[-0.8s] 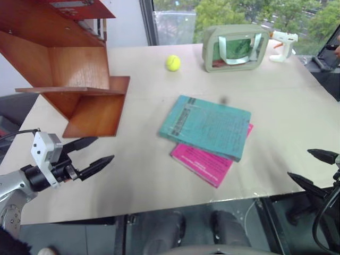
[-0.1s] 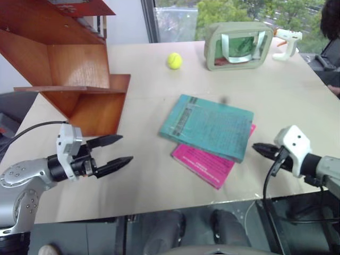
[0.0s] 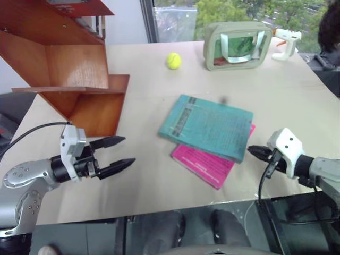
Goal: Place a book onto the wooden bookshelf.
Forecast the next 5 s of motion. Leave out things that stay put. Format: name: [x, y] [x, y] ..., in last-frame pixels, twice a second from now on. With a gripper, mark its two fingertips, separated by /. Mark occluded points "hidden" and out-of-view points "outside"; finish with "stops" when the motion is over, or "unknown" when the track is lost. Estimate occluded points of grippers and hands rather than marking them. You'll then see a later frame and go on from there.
teal book: [208, 126] [202, 124] [204, 124] [205, 124] [195, 112] [168, 83] [141, 53] [99, 47] [76, 68] [57, 84] [57, 84]
left gripper: [125, 138]/[135, 159] [133, 147]/[144, 162] [158, 137]/[164, 152] [184, 127]/[184, 143] [180, 112]/[179, 124] [146, 80]/[147, 92] [111, 48]/[115, 60] [69, 31]/[75, 50] [50, 41]/[61, 68] [63, 47]/[72, 84] [169, 105]/[183, 115]
right gripper: [249, 147]/[247, 149] [222, 157]/[220, 160] [234, 143]/[226, 156] [245, 129]/[231, 152] [254, 117]/[237, 143] [264, 101]/[247, 126] [275, 85]/[256, 109] [265, 80]/[250, 105] [249, 79]/[235, 106] [237, 79]/[225, 107] [269, 106]/[254, 129]

